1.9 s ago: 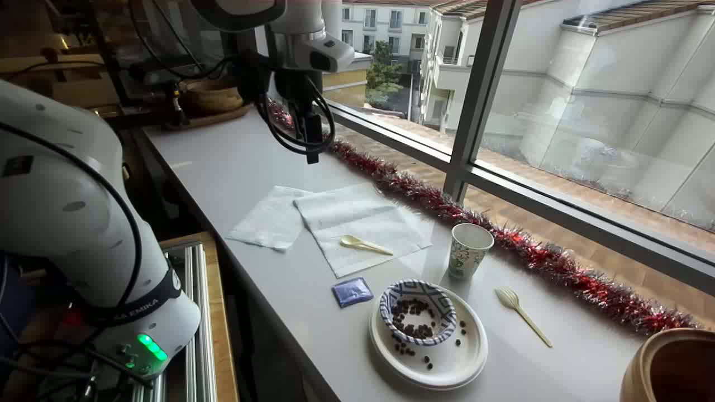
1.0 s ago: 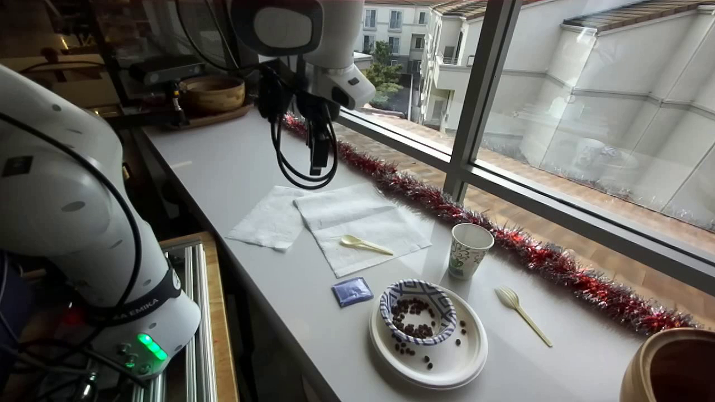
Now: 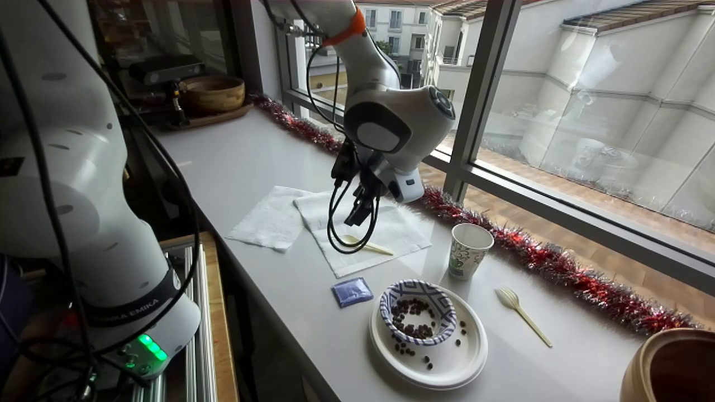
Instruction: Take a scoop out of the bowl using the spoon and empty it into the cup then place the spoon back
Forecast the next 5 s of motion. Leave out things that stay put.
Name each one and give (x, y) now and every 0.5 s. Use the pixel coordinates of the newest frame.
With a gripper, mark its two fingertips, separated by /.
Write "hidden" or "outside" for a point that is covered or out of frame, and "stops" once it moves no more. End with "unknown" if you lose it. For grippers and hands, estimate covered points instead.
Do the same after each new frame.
cream plastic spoon: (364, 245) (364, 245) (364, 245) (365, 244) (365, 244) (364, 231) (360, 233) (395, 280) (403, 286) (423, 314) (437, 328)
gripper: (348, 224)/(356, 199) (356, 241)/(365, 217) (357, 244)/(363, 232) (359, 245)/(362, 237) (360, 247)/(363, 241) (360, 235)/(361, 231) (353, 235)/(357, 232) (385, 281)/(390, 278) (387, 280)/(392, 277) (414, 310)/(420, 307) (431, 329)/(437, 327)

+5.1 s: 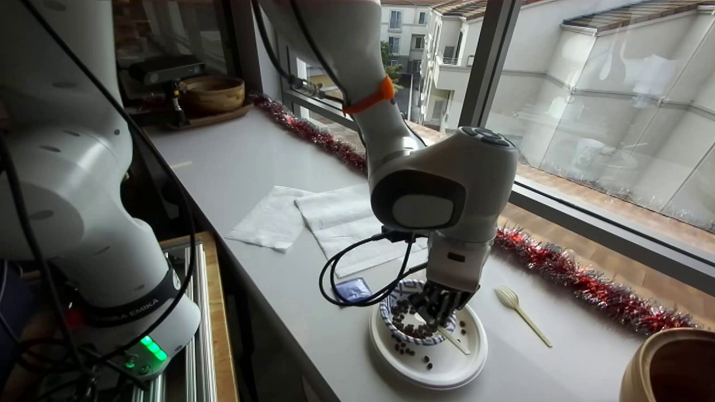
cream plastic spoon: (439, 329) (442, 325) (442, 323) (442, 319) (444, 316) (443, 308) (441, 305) (434, 303) (431, 298) (423, 296) (419, 298)
blue patterned paper bowl: (418, 313) (418, 313) (418, 313) (418, 313) (418, 313) (423, 309) (424, 305) (421, 300) (418, 296) stops
white paper plate: (429, 336) (429, 336) (429, 336) (429, 336) (429, 336) (430, 334) (430, 332) (429, 325) (426, 320) stops
gripper: (432, 328)/(439, 326) (437, 325)/(444, 323) (436, 323)/(442, 321) (435, 320)/(441, 317) (437, 316)/(442, 313) (436, 308)/(441, 305) (435, 304)/(440, 300) (427, 301)/(431, 297) (424, 297)/(428, 293) (415, 295)/(419, 291) (409, 297)/(413, 293)

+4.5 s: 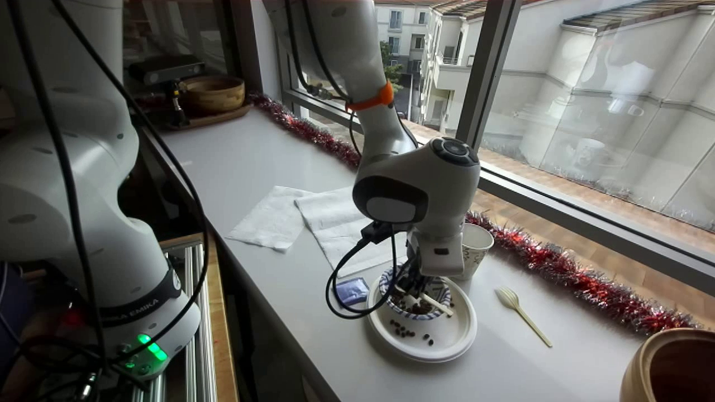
cream plastic spoon: (422, 296) (419, 298) (419, 300) (437, 291) (466, 265) (477, 255) (487, 246) (495, 239) (494, 238) (502, 231) (506, 219)
gripper: (414, 295)/(418, 291) (409, 297)/(413, 293) (407, 299)/(411, 295) (424, 291)/(429, 287) (459, 257)/(465, 255) (483, 233)/(490, 232) (483, 236)/(490, 235) (490, 238)/(496, 236) (486, 239)/(492, 236) (496, 232)/(502, 229) (499, 221)/(504, 218)

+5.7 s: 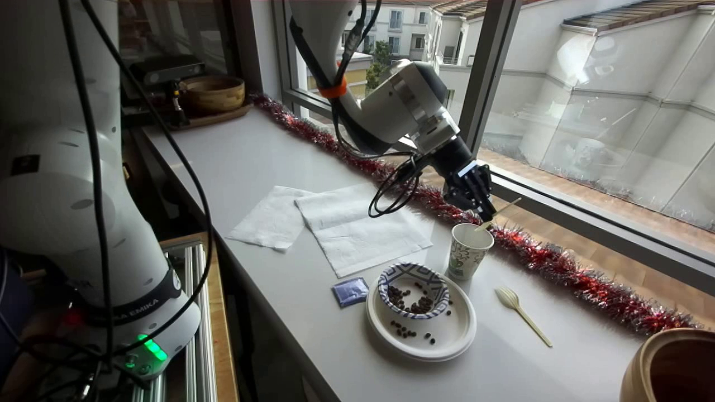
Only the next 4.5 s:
cream plastic spoon: (495, 214) (503, 215) (482, 195) (416, 184) (410, 184) (403, 183) (402, 198) (400, 210) (399, 218) (397, 226)
gripper: (489, 218)/(493, 215) (496, 220)/(501, 216) (476, 198)/(480, 193) (411, 183)/(414, 179) (379, 169)/(382, 166) (397, 182)/(400, 179) (396, 197)/(399, 195) (395, 209)/(398, 207) (393, 221)/(397, 219) (392, 222)/(403, 215)

